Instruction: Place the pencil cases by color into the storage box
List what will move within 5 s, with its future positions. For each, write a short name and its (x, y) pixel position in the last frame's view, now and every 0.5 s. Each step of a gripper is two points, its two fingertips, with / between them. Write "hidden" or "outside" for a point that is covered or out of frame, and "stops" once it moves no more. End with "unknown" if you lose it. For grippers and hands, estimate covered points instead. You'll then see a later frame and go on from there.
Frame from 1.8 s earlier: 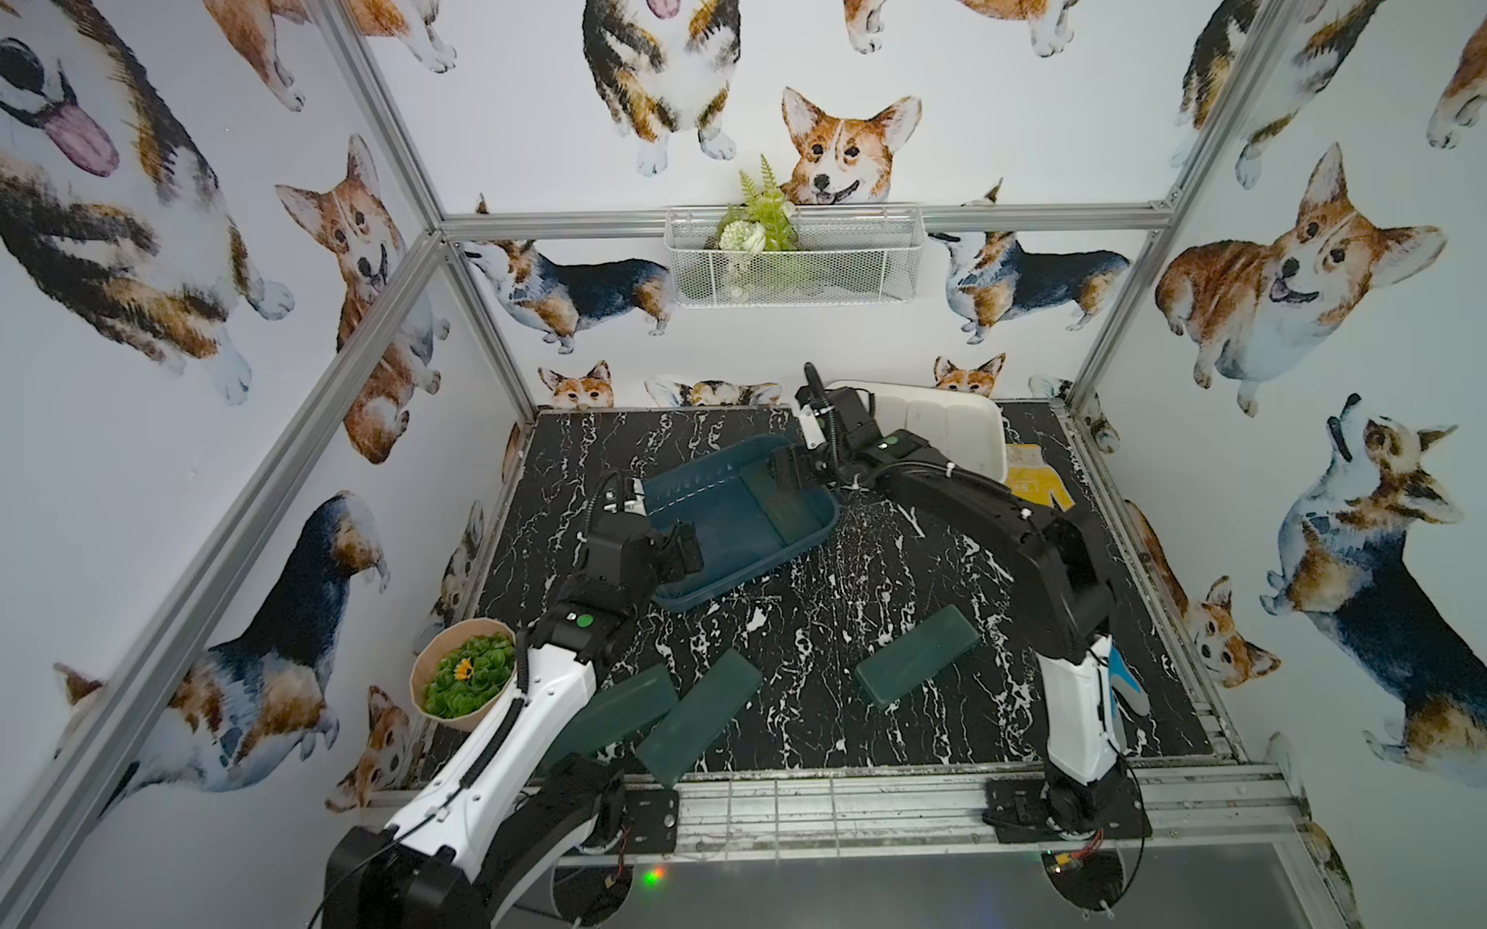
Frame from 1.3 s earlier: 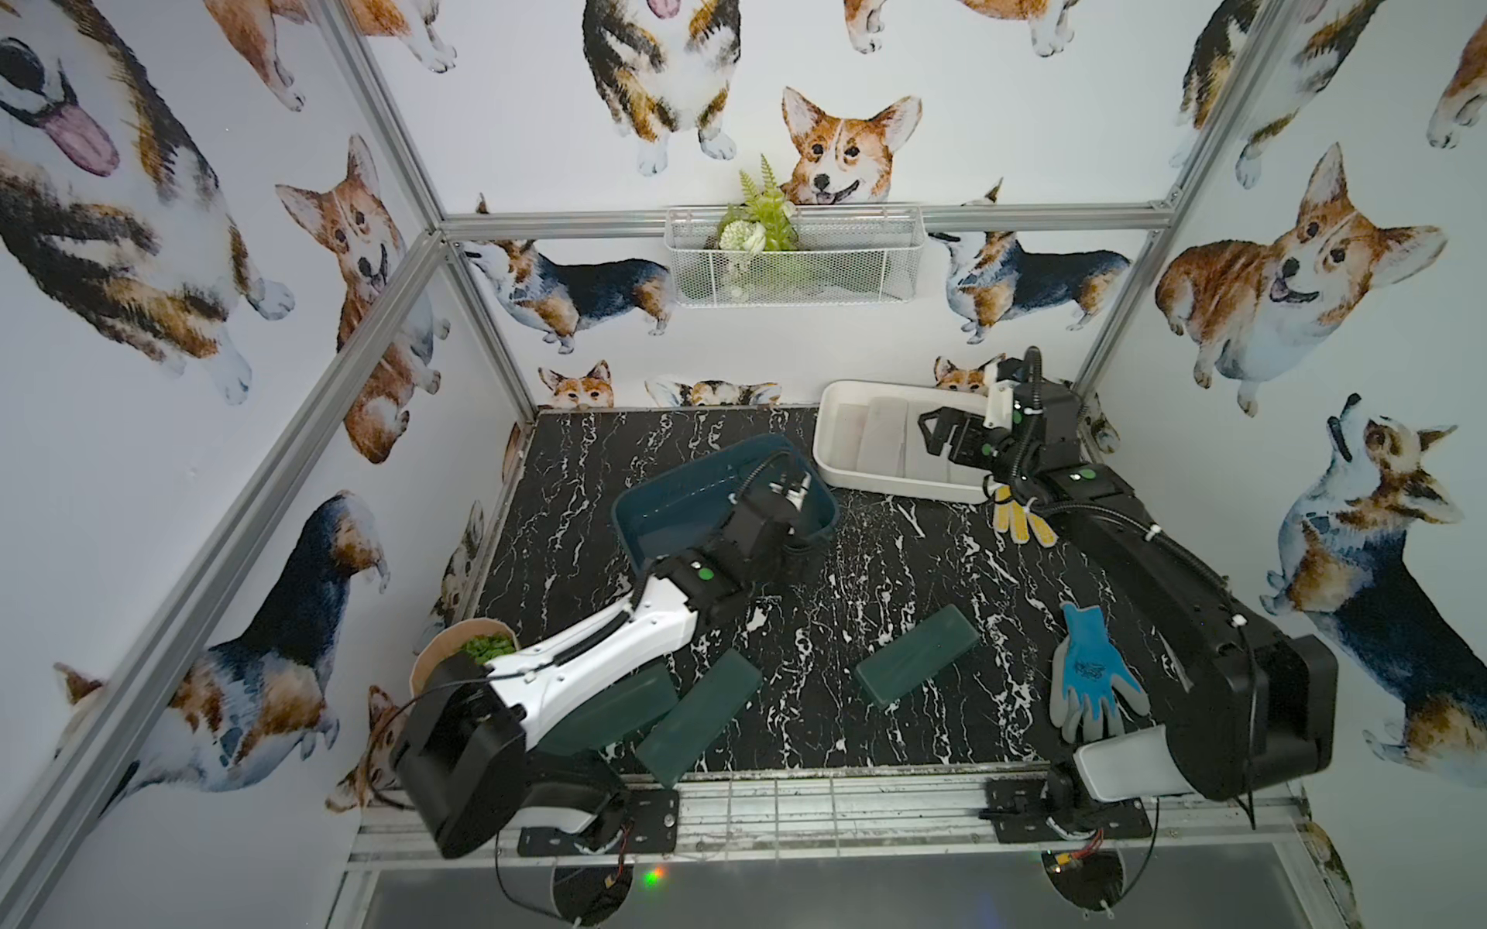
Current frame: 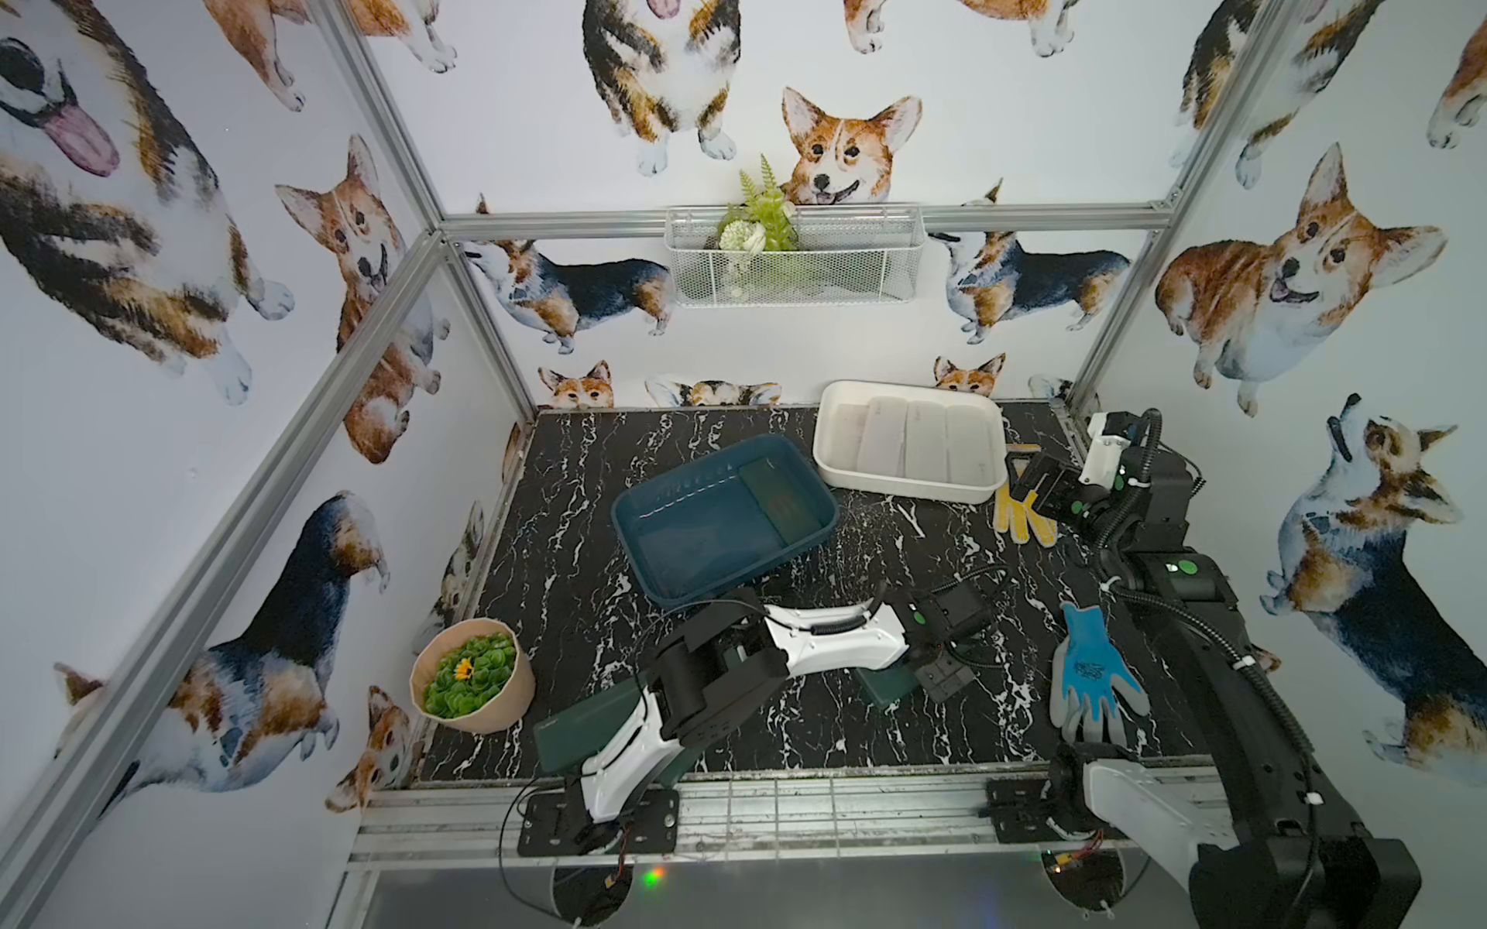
dark green pencil case: (915, 655) (915, 655) (882, 617) (800, 546) (734, 511) (734, 513) (735, 512) (738, 514) (744, 515) stops
left gripper: (927, 636)/(950, 687) (925, 632)/(950, 677) (890, 589)/(920, 625) (794, 523)/(835, 539) (717, 493)/(763, 494) (712, 496)/(759, 491) (711, 498)/(757, 488) (712, 503)/(758, 491) (716, 506)/(763, 492) stops
right gripper: (1013, 497)/(1008, 458) (1013, 499)/(1006, 458) (1010, 501)/(1003, 459) (930, 532)/(919, 493) (854, 571)/(841, 537) (843, 576)/(832, 545) (840, 582)/(831, 552) (843, 589)/(836, 559) (842, 595)/(835, 565) stops

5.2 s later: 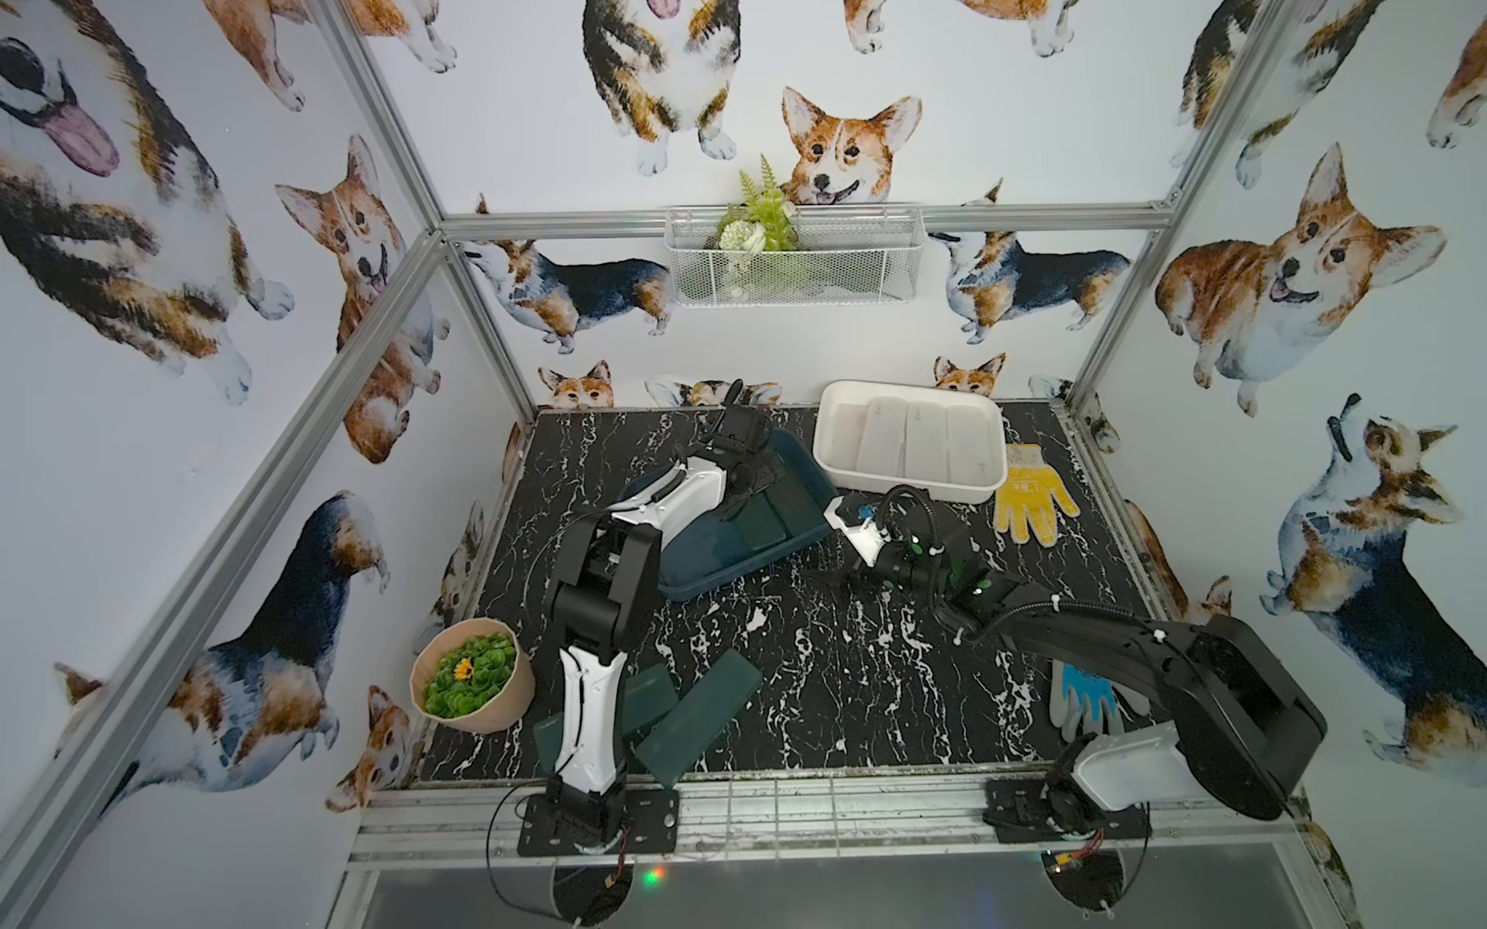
dark green pencil case: (699, 715) (699, 715) (699, 715) (699, 715) (695, 719) (692, 723) (692, 725) (702, 716) (731, 692) (751, 670) (753, 662)
left gripper: (723, 499)/(774, 483) (715, 538)/(758, 535) (721, 602)/(754, 620) (718, 649)/(757, 665) (719, 665)/(757, 690) (722, 678)/(760, 708) (726, 684)/(764, 715) (732, 675)/(770, 707) (744, 643)/(785, 667) (757, 615)/(800, 632) (755, 621)/(800, 639)
right gripper: (832, 597)/(825, 569) (825, 575)/(816, 547) (821, 536)/(808, 504) (839, 512)/(829, 477) (836, 527)/(825, 493) (835, 538)/(822, 506) (837, 542)/(823, 509) stops

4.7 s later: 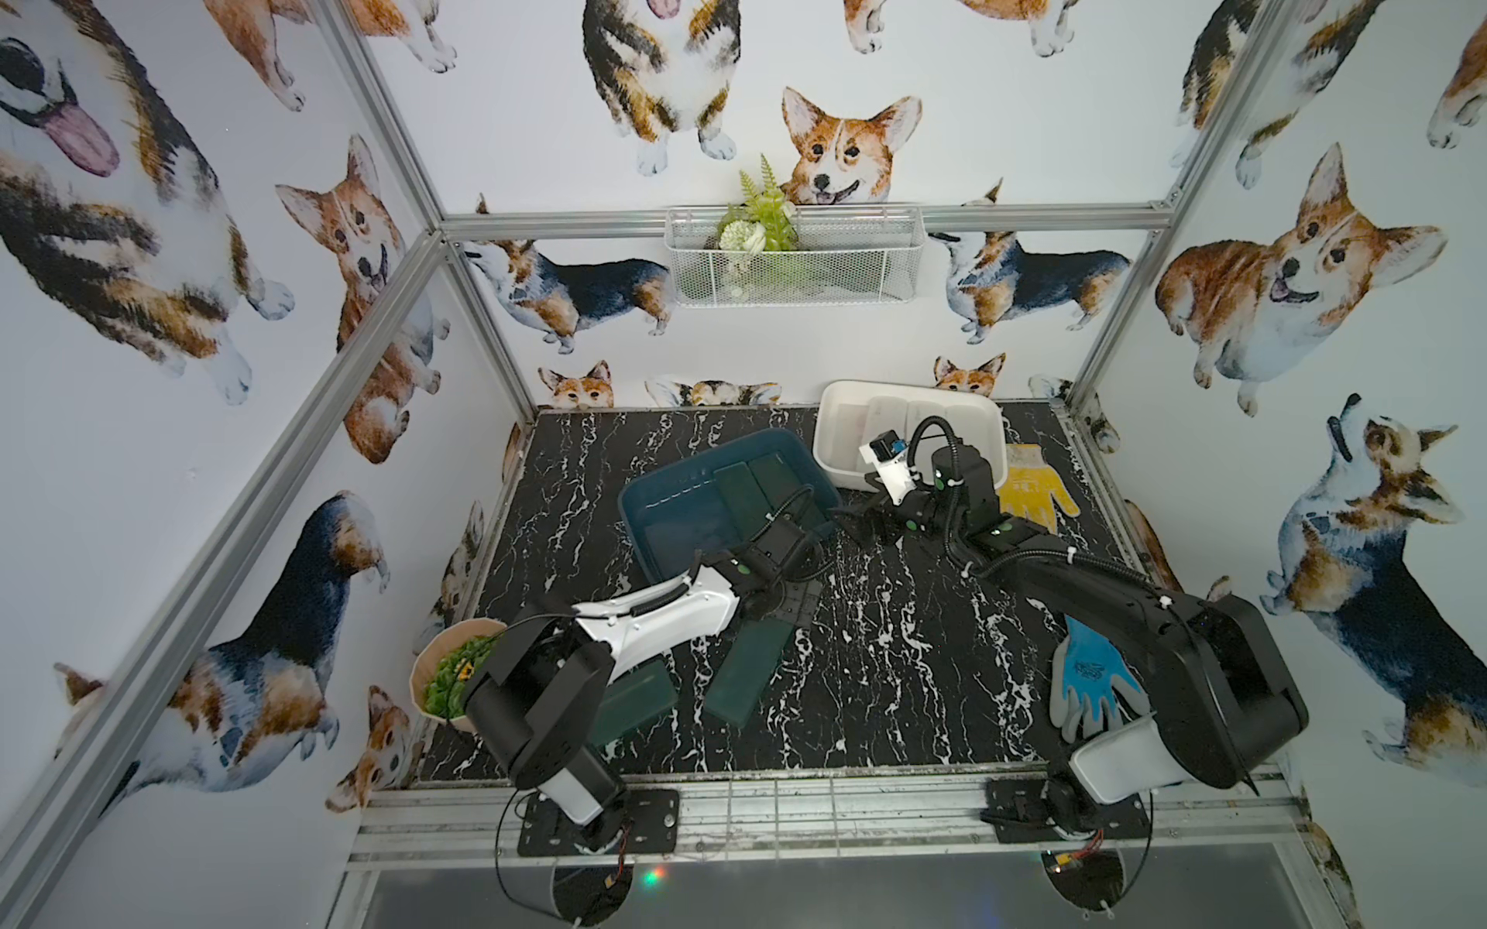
dark green pencil case: (753, 662) (753, 662) (753, 662) (756, 656) (759, 650) (761, 632) (747, 566) (704, 521) stops
left gripper: (762, 604)/(808, 620) (749, 635)/(793, 656) (737, 664)/(778, 690) (737, 658)/(779, 681) (737, 651)/(780, 672) (736, 631)/(780, 649) (724, 564)/(769, 573) (678, 521)/(729, 509) stops
right gripper: (841, 543)/(827, 513) (833, 555)/(819, 525) (825, 567)/(811, 536) (832, 568)/(818, 537) (840, 568)/(826, 538) (847, 567)/(833, 536) (850, 561)/(836, 529) (850, 570)/(836, 538) (843, 578)/(831, 547) stops

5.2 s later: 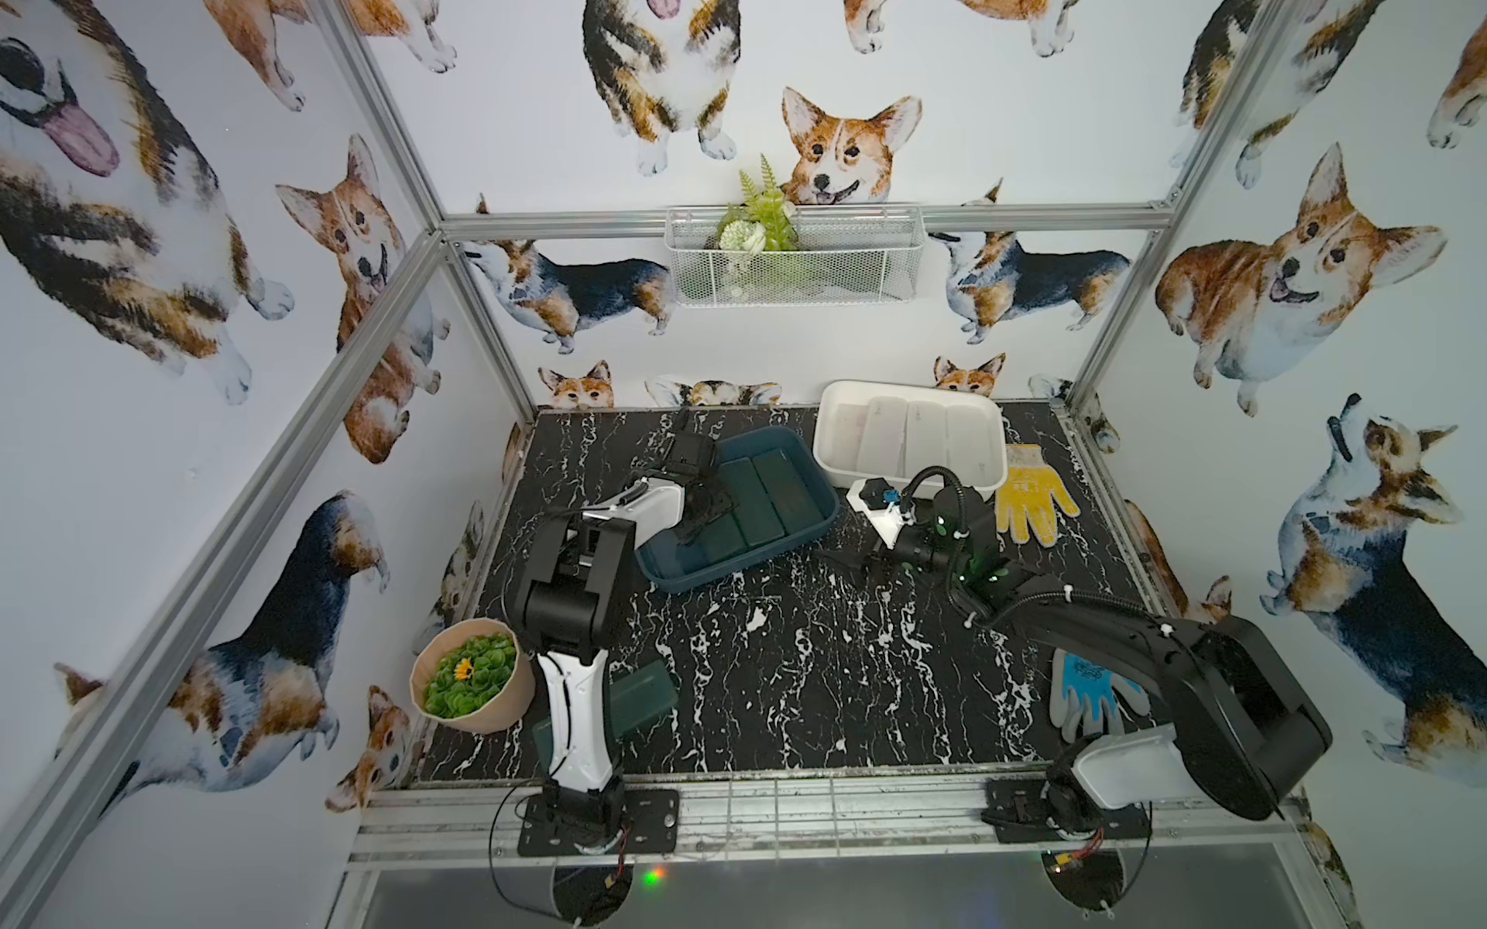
dark green pencil case: (606, 713) (606, 713) (606, 713) (606, 713) (606, 713) (606, 713) (604, 713) (608, 707) (635, 688) (651, 678) (671, 641)
left gripper: (685, 523)/(732, 504) (679, 520)/(732, 499) (666, 518)/(711, 499) (655, 482)/(668, 523) (615, 497)/(632, 541) (606, 507)/(623, 551) (608, 509)/(625, 552) (604, 508)/(623, 550) (604, 502)/(623, 545) (604, 489)/(623, 530) (609, 470)/(628, 510)
right gripper: (843, 581)/(832, 550) (841, 582)/(830, 552) (833, 585)/(825, 557) (759, 645)/(753, 616) (687, 711)/(674, 674) (665, 716)/(649, 675) (655, 713)/(639, 674) (658, 709)/(645, 671) (679, 700)/(670, 661) (695, 693)/(688, 651) (719, 660)/(714, 619)

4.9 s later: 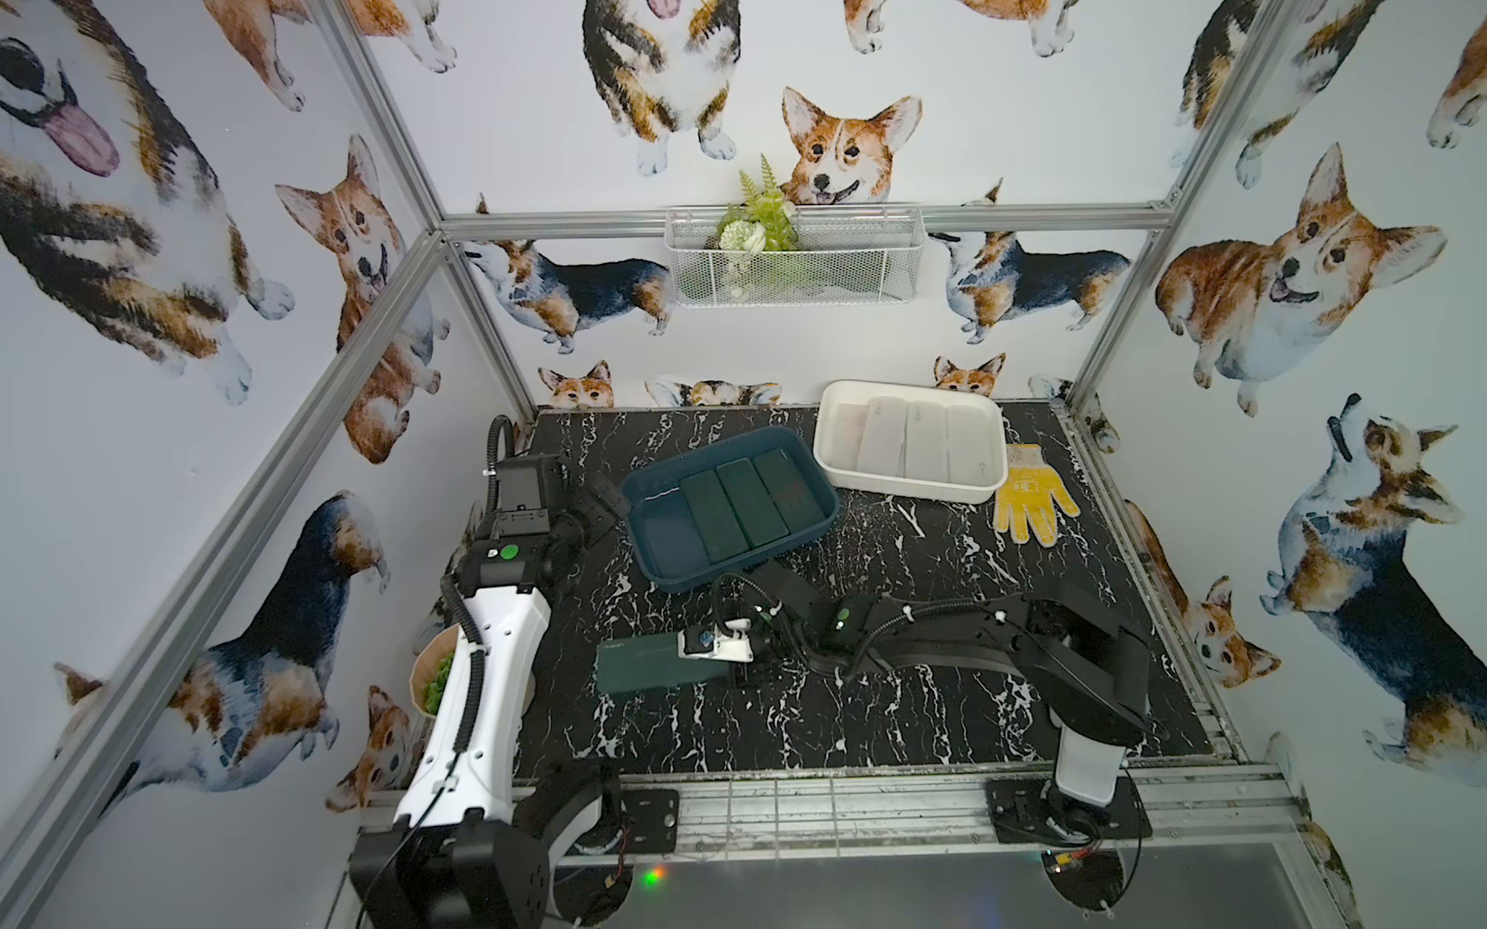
dark green pencil case: (665, 660) (698, 568) (728, 505) (754, 498) (758, 496) (754, 498) (734, 510) (713, 530) (702, 542) (700, 551) (703, 556)
left gripper: (606, 476)/(625, 516) (622, 456)/(644, 495) (660, 497)/(676, 531) (666, 520)/(678, 556) (691, 538)/(704, 573) (709, 542)/(723, 575) (684, 534)/(698, 565) (666, 518)/(682, 552) (660, 504)/(676, 540) (656, 500)/(672, 537) (651, 490)/(668, 529)
right gripper: (713, 676)/(706, 634) (736, 596)/(743, 558) (740, 534)/(763, 504) (764, 525)/(789, 496) (767, 523)/(793, 493) (764, 524)/(789, 494) (743, 536)/(769, 506) (719, 557)/(746, 527) (707, 570)/(735, 542) (706, 575)/(732, 547) (719, 563)/(721, 535)

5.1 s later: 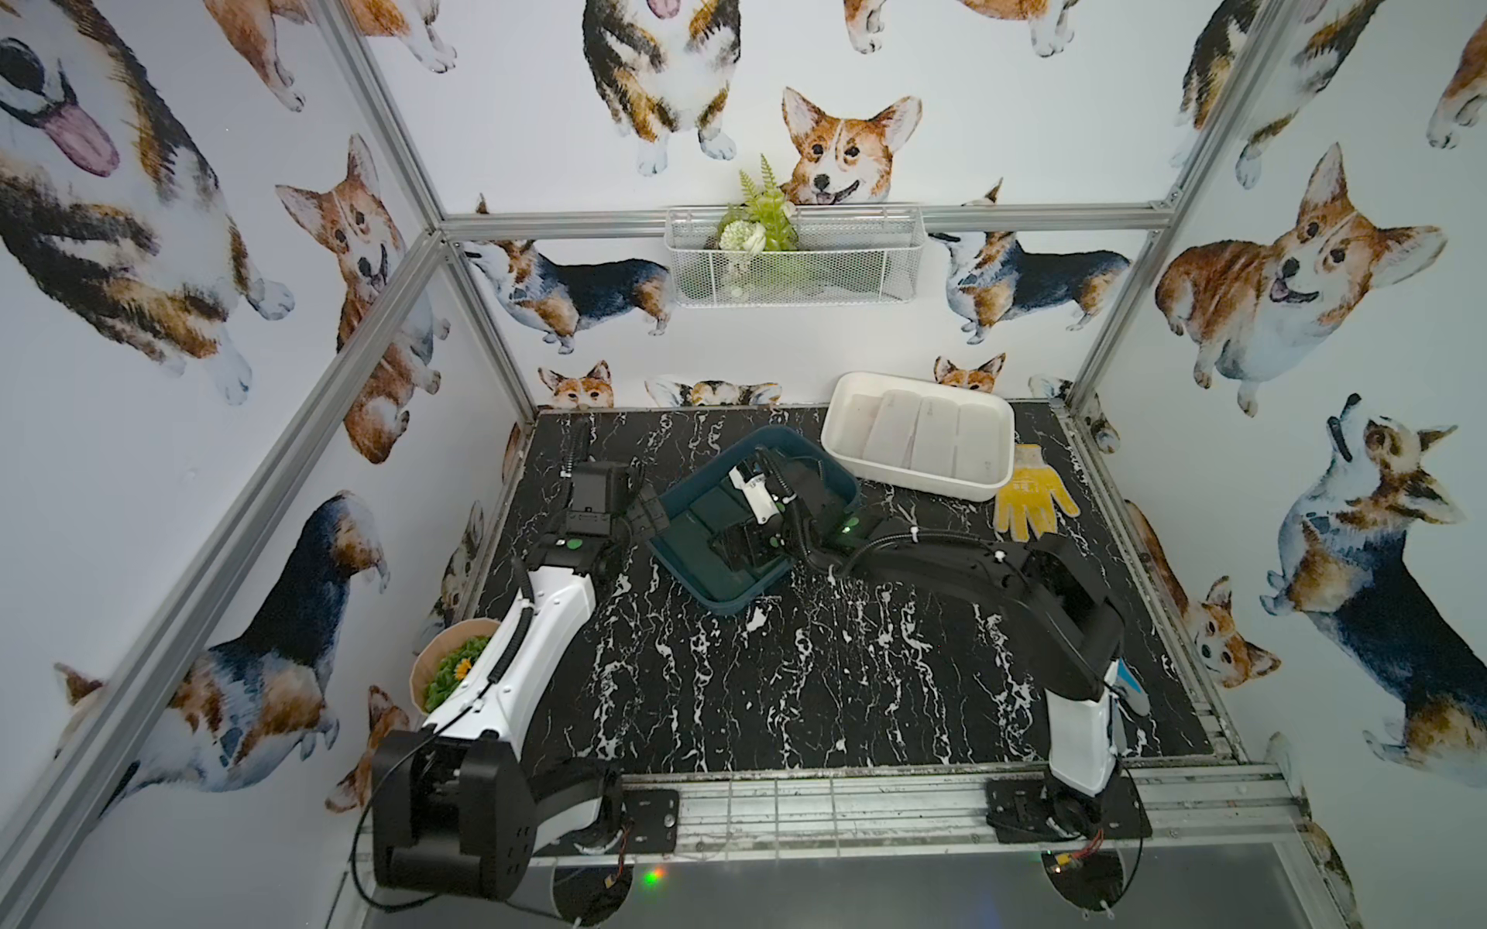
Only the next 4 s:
left gripper: (651, 488)/(667, 527) (655, 483)/(669, 518) (665, 503)/(676, 535) (661, 539)/(669, 569) stops
right gripper: (723, 560)/(718, 532) (836, 497)/(825, 467) (980, 513)/(972, 475) (1007, 559)/(1000, 525) (996, 576)/(992, 548) (976, 592)/(976, 565) (978, 592)/(978, 567) (984, 567)/(986, 541) (985, 567)/(988, 541)

